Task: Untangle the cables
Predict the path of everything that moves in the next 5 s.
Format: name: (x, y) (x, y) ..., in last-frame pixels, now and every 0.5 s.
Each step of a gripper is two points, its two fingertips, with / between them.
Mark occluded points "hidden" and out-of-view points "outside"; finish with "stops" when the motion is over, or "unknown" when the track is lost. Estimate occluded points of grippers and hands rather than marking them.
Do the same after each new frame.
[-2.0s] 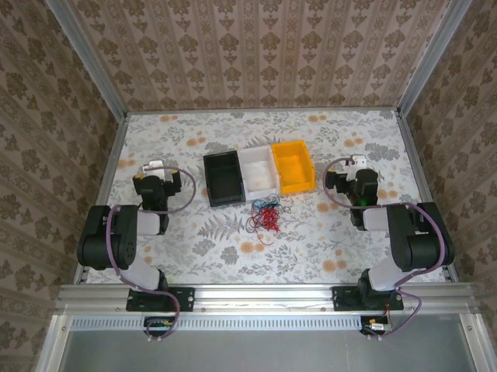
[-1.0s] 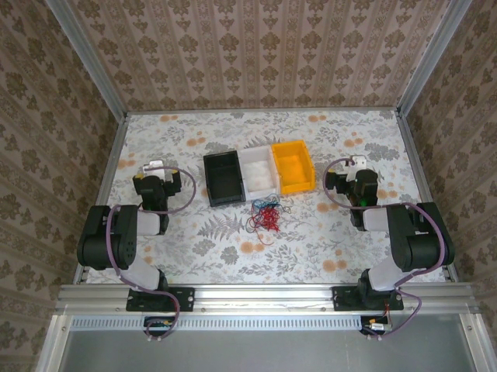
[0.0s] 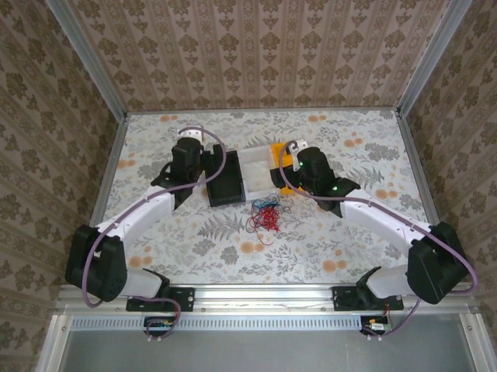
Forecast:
black plastic bin: (224, 178) (224, 178) (224, 178) (228, 171) (231, 163) stops
white plastic bin: (259, 173) (259, 173) (259, 173) (262, 166) (265, 160) (266, 162) stops
yellow plastic bin: (294, 167) (294, 167) (294, 167) (297, 161) (299, 156) (301, 162) (301, 167) stops
blue cable: (267, 204) (267, 204) (267, 204) (267, 204) (267, 204) (267, 204) (267, 204) (267, 204) (273, 201) (280, 197) (291, 190)
black cable: (270, 212) (270, 212) (270, 212) (270, 212) (270, 212) (270, 212) (270, 212) (270, 212) (271, 212) (272, 212) (259, 213)
robot's left gripper: (188, 146)/(216, 145) (191, 181)/(214, 173) (206, 178)/(211, 175) (216, 162)/(219, 161) (215, 151)/(221, 150) (216, 149)/(219, 149) (211, 141)/(229, 142) (247, 186)/(261, 195) (255, 188)/(268, 199) (265, 201)/(272, 209) (258, 209)/(258, 209)
robot's right gripper: (276, 169)/(299, 161) (274, 157)/(297, 153) (275, 157)/(296, 154) (274, 168)/(294, 164) (273, 182)/(291, 178) (273, 183)/(291, 178) (271, 189)/(285, 185) (273, 195)/(280, 193) (279, 188)/(279, 187) (291, 169)/(291, 169) (340, 146)/(340, 146)

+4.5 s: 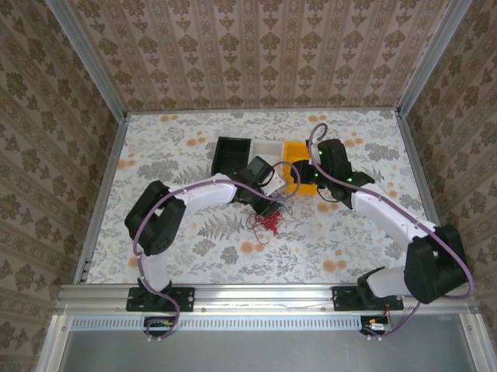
red cable bundle: (266, 221) (256, 222) (246, 222) (234, 220) (226, 216) (225, 214) (235, 217) (248, 221) stops
blue cable: (280, 197) (291, 190) (302, 183) (310, 177) (309, 159) (344, 138) (341, 133) (325, 132) (316, 142) (309, 155) (302, 152)
blue cable: (270, 205) (257, 203) (244, 202) (232, 200) (226, 198) (224, 198) (239, 200) (258, 203) stops
black cable: (272, 212) (259, 213) (245, 213) (233, 212) (227, 210) (225, 210) (235, 212) (248, 214) stops
robot's left gripper: (265, 201)/(272, 209) (257, 209)/(258, 209) (235, 213)/(235, 214) (214, 211)/(214, 211) (205, 208)/(206, 207) (205, 208)/(205, 208) (209, 206)/(209, 206) (243, 203)/(243, 203) stops
robot's right gripper: (291, 168)/(292, 168) (341, 146)/(341, 146) (390, 139)/(390, 139) (409, 128)/(409, 128) (384, 107)/(384, 107) (400, 77)/(400, 77) (393, 72)/(393, 72) (361, 74)/(361, 74) (336, 93)/(336, 93) (310, 119)/(310, 119) (295, 125)/(295, 125)

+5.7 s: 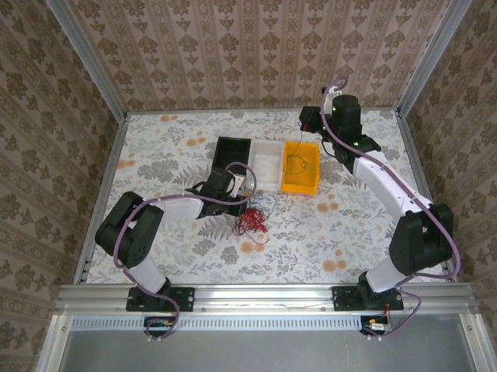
blue cable: (297, 153) (298, 164) (300, 174) stops
blue cable: (262, 204) (262, 204) (262, 204) (262, 204) (262, 204) (262, 204) (262, 204) (262, 204) (262, 204) (266, 201) (274, 171)
black cable: (251, 215) (251, 215) (251, 215) (251, 215) (251, 215) (251, 215) (251, 215) (251, 215) (251, 215) (255, 215) (258, 207)
robot's right gripper: (302, 110)/(303, 110) (310, 130)/(310, 130) (303, 151)/(304, 151) (300, 161)/(303, 161) (299, 148)/(309, 149) (253, 186)/(261, 184) (252, 191)/(259, 189) (251, 193)/(258, 191) (250, 193)/(253, 192) (263, 180)/(263, 180) (286, 151)/(286, 151)

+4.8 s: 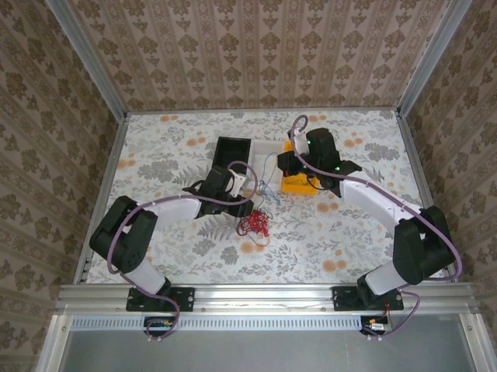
red cable bundle: (254, 225) (256, 220) (258, 218) (258, 217) stops
blue cable: (268, 182) (283, 155) (303, 138) (311, 138) (319, 138) (326, 138) (328, 138) (326, 137) (336, 133) (347, 128) (331, 127)
black cable: (256, 212) (260, 201) (269, 186) (275, 182) (281, 178) (286, 175) (285, 180) (277, 185) (259, 196) (246, 205) (248, 204)
robot's left gripper: (242, 204)/(251, 207) (246, 209)/(247, 209) (245, 208)/(246, 208) (244, 208)/(245, 208) (229, 205)/(243, 208) (247, 181)/(264, 195) (287, 174)/(298, 188) (282, 174)/(282, 175) (242, 210)/(243, 210) (230, 219)/(230, 219) (237, 213)/(237, 213)
robot's right gripper: (278, 159)/(278, 159) (300, 125)/(300, 125) (325, 104)/(325, 104) (347, 99)/(347, 99) (366, 104)/(366, 104) (350, 110)/(350, 110) (347, 113)/(347, 113) (350, 112)/(350, 112) (371, 114)/(372, 114) (380, 111)/(380, 111) (352, 95)/(352, 95)

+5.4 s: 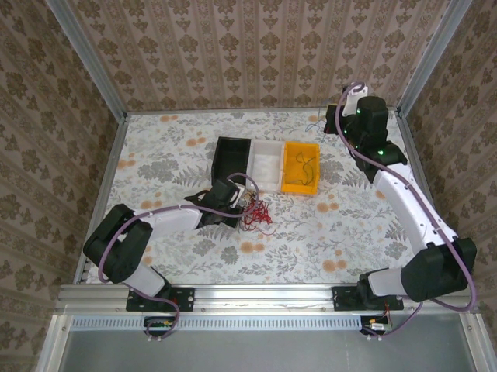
red cable bundle: (256, 214) (256, 214) (256, 214) (256, 214) (256, 214) (256, 214) (256, 214) (256, 214) (258, 214) (253, 214) (243, 213)
blue cable: (318, 126) (315, 123) (318, 124) (312, 134) (304, 149) (297, 164) (297, 167) stops
robot's left gripper: (237, 213)/(237, 213) (237, 213)/(237, 213) (237, 213)/(238, 213) (238, 213)/(238, 213) (238, 213)/(238, 213) (238, 213)/(239, 213) (239, 212)/(239, 213) (239, 212)/(239, 213) (241, 212)/(242, 212) (215, 196)/(231, 200) (209, 201)/(224, 202)
robot's right gripper: (332, 106)/(332, 106) (335, 96)/(335, 96) (334, 90)/(334, 90) (330, 102)/(330, 102) (319, 125)/(319, 125) (317, 150)/(317, 150) (307, 157)/(307, 157) (301, 153)/(310, 154) (286, 156)/(297, 155) (251, 190)/(260, 187) (250, 193)/(258, 188)

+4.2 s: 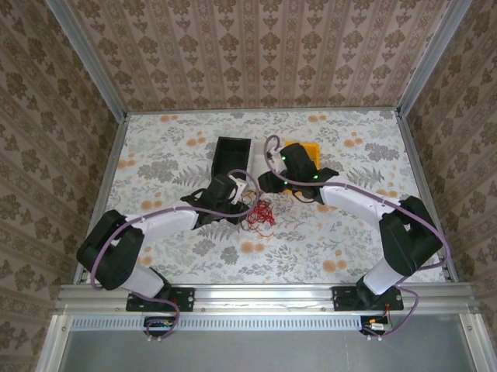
red cable bundle: (259, 215) (249, 213) (241, 212) (242, 212) (243, 212) (243, 212) (243, 211) (243, 211) (244, 211) (250, 210) (274, 204)
black cable: (250, 203) (245, 201) (242, 199) (242, 199) (243, 199) (244, 199) (245, 199) (245, 199) (248, 195) (262, 186) (299, 173)
robot's left gripper: (237, 206)/(245, 210) (206, 198)/(222, 200) (212, 203)/(227, 205) (216, 205)/(231, 207) (218, 207)/(232, 209) (224, 209)/(229, 210) stops
robot's right gripper: (262, 180)/(271, 177) (251, 191)/(259, 187) (249, 198)/(256, 194) (251, 202)/(257, 198) (255, 199)/(256, 198) (265, 193)/(265, 193) (261, 198)/(266, 196) (261, 205)/(268, 201) (267, 207)/(267, 207) (296, 145)/(296, 145) (328, 107)/(328, 107)

